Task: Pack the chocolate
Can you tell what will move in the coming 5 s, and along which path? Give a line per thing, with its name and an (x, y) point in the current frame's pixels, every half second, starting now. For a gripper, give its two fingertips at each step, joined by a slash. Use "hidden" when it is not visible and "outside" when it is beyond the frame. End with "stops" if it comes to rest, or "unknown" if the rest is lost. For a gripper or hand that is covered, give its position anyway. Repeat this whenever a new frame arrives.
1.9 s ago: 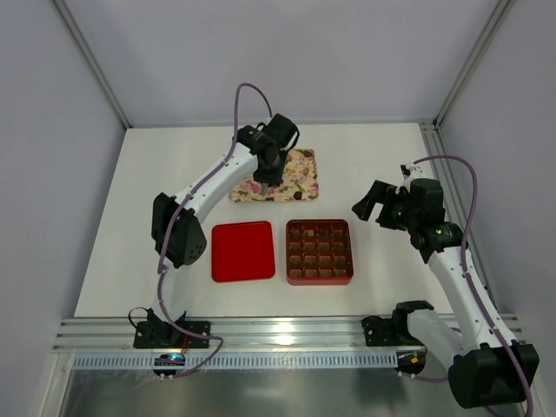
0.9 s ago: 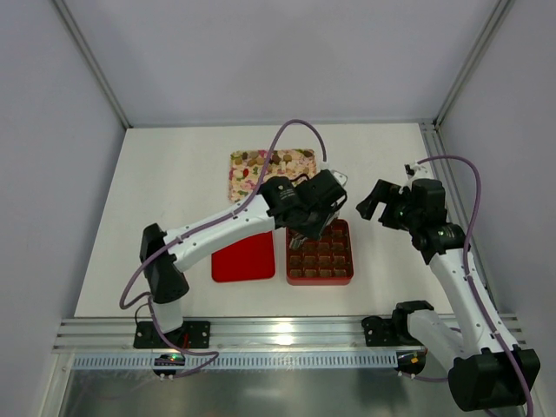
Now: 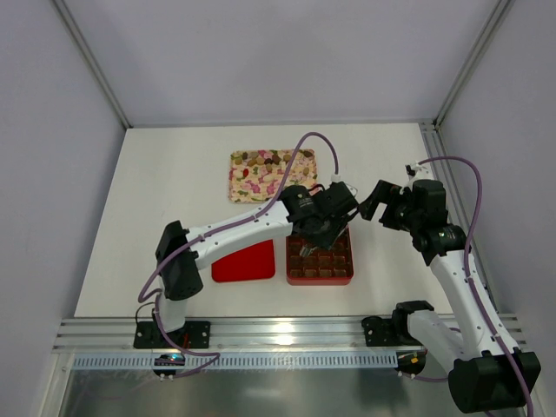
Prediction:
metal tongs: (321, 238) (304, 210) (287, 182) (277, 167) (278, 172) (278, 173) (278, 175) (276, 174) (266, 173) (276, 207) (278, 242)
white square chocolate: (282, 163) hidden hidden hidden hidden hidden hidden hidden hidden hidden (298, 228)
robot's left gripper: (316, 239)/(327, 246) (312, 232)/(325, 239) (278, 184)/(291, 187) (271, 172)/(283, 174) (271, 176)/(282, 178) (270, 177)/(281, 179) (272, 179)/(280, 181) (272, 180)/(278, 181) (268, 180)/(274, 182) (274, 211)/(280, 213) (273, 244)/(279, 247)

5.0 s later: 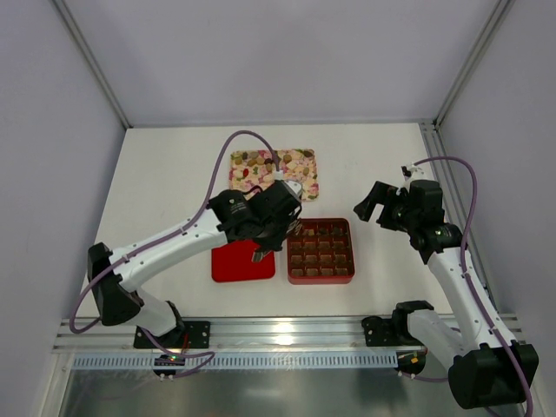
metal tongs: (278, 241) (277, 253) (277, 255) (278, 250) (281, 225) (288, 185) (292, 175) (295, 176) (295, 176) (294, 176) (291, 172)
white square chocolate: (298, 227) (296, 239) (297, 242) stops
robot's left gripper: (274, 241)/(280, 243) (273, 252)/(279, 255) (272, 254)/(279, 257) (270, 252)/(281, 257) (270, 215)/(282, 218) (283, 183)/(293, 187) (288, 180)/(298, 184) (291, 181)/(300, 185) (293, 181)/(299, 184) (293, 182)/(298, 184) (290, 176)/(296, 179)

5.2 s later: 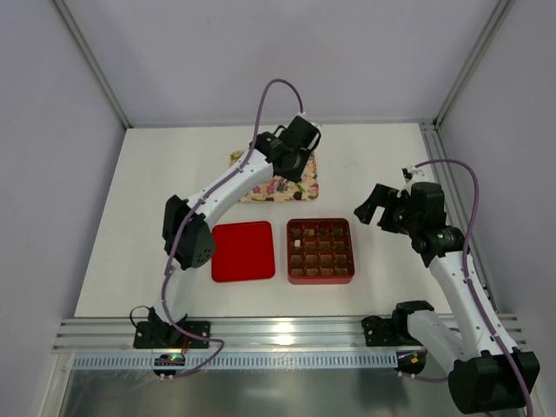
metal tongs: (289, 171) (287, 201) (286, 227) (290, 248) (289, 253) (290, 248) (293, 216) (284, 196) (275, 175) (271, 170) (269, 171)
caramel square chocolate: hidden hidden (310, 211) (314, 233) (310, 240) (310, 245) stops
robot's left gripper: (289, 175)/(295, 178) (279, 198)/(285, 201) (284, 233)/(290, 237) (287, 248)/(293, 252) (286, 252)/(293, 256) (285, 251)/(294, 257) (285, 207)/(296, 211) (276, 184)/(287, 188) (266, 174)/(278, 177) (261, 177)/(272, 180) (260, 179)/(269, 181)

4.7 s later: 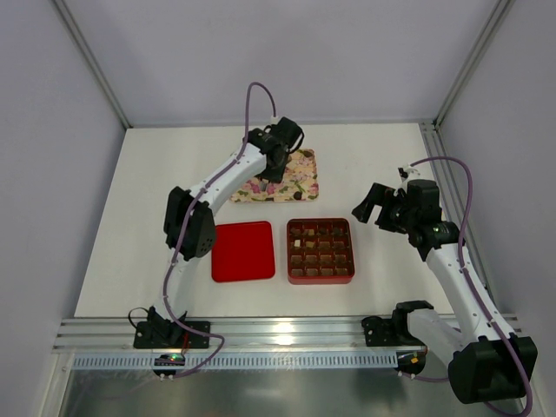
metal tongs: (270, 171) (269, 172) (267, 169) (262, 176) (277, 213) (297, 245) (303, 251) (304, 252) (303, 250) (280, 217) (255, 181)
tan round chocolate: hidden hidden hidden hidden (314, 224) (322, 232) (328, 240) (328, 241) (324, 244) stops
robot's left gripper: (261, 178)/(271, 181) (261, 179)/(268, 181) (261, 178)/(267, 180) (257, 169)/(263, 171) (280, 218)/(286, 221) (296, 247)/(301, 251) (300, 251)/(305, 255) (299, 252)/(306, 257) (298, 250)/(306, 256) (288, 210)/(298, 215) (249, 177)/(259, 179)

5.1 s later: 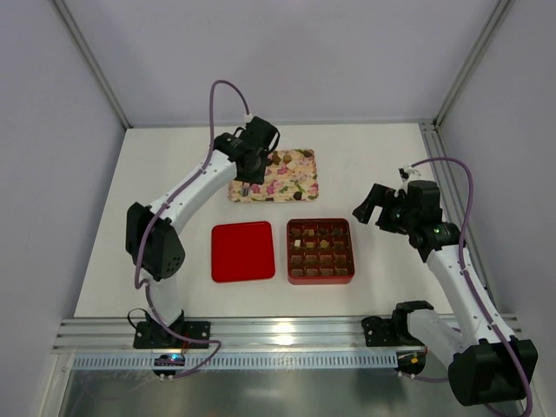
metal tongs: (249, 173) (246, 172) (246, 173) (247, 175) (248, 176) (246, 175) (245, 175) (258, 175) (279, 176) (286, 182) (291, 184)
robot's left gripper: (245, 179)/(255, 181) (240, 176)/(250, 178) (241, 178)/(250, 180) (243, 180)/(252, 182) (244, 182)/(251, 184) (244, 183)/(250, 185) (244, 180)/(250, 181) (255, 187)/(265, 189) (279, 182)/(289, 185) (282, 190)/(292, 194) (284, 191)/(294, 195)

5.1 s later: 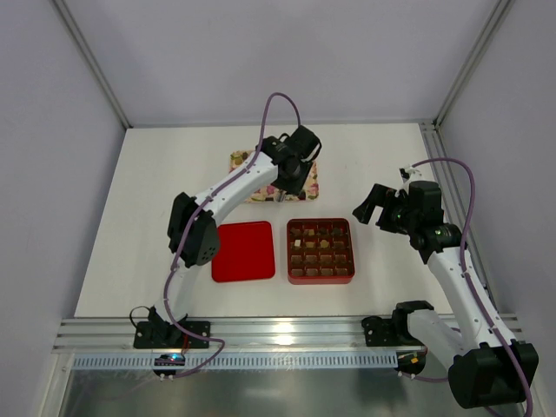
metal tongs: (291, 182) (290, 188) (290, 192) (289, 190) (289, 180) (290, 178) (295, 184) (310, 212) (322, 242) (326, 251) (327, 252)
robot's left gripper: (285, 190)/(295, 194) (284, 194)/(293, 197) (282, 195)/(291, 199) (283, 196)/(289, 199) (284, 188)/(290, 191) (284, 187)/(289, 189) (294, 189)/(300, 192) (304, 219)/(310, 223) (320, 243)/(326, 247) (325, 251)/(331, 255) (324, 251)/(330, 255)

